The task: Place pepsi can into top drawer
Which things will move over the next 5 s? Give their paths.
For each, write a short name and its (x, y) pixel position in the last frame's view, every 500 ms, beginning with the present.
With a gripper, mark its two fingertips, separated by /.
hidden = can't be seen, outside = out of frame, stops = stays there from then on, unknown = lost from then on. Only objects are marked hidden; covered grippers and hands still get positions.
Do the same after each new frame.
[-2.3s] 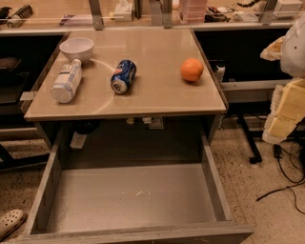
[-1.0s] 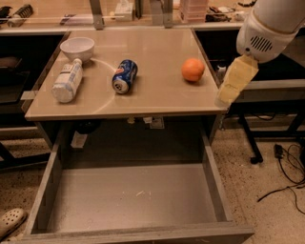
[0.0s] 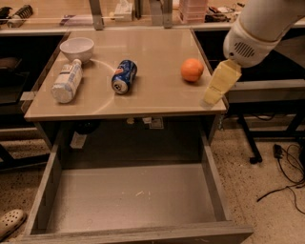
robot gripper with yellow fingers: (206, 105)/(231, 51) (189, 103)/(216, 52) (172, 101)/(200, 53) (154, 95)/(185, 52) (136, 89)/(171, 51) (133, 85)/(170, 50) (124, 82)/(162, 49) (112, 79)/(150, 47) (101, 77)/(138, 46) (95, 77)/(132, 47) (96, 78)/(136, 50)

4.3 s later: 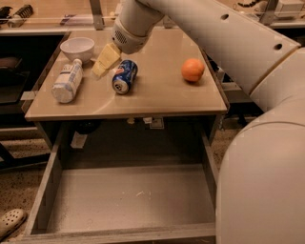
blue pepsi can: (124, 77) (124, 77) (124, 77) (124, 77) (124, 77) (123, 77) (122, 79) (120, 81) (120, 81) (120, 82) (123, 84)
robot gripper with yellow fingers: (94, 77)/(131, 46) (96, 78)/(135, 49) (99, 78)/(141, 54) (102, 78)/(146, 60) (99, 79)/(143, 64) (97, 81)/(140, 68) (101, 82)/(138, 71) (105, 83)/(134, 74) (106, 83)/(132, 74) (107, 83)/(131, 75) (112, 84)/(135, 76)

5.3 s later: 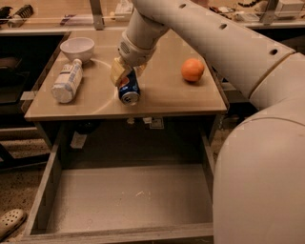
blue pepsi can: (127, 86) (130, 87) (134, 93) (138, 117) (138, 145) (139, 152) (138, 166) (141, 177) (146, 184) (143, 184) (140, 184)
robot gripper with yellow fingers: (116, 86)/(139, 76) (118, 88)/(141, 78) (121, 93)/(145, 83) (124, 115)/(150, 106) (123, 140)/(150, 132) (125, 147)/(151, 138) (125, 160)/(151, 152) (130, 169)/(154, 162) (136, 175)/(158, 171) (133, 175)/(159, 170) (129, 174)/(160, 169)

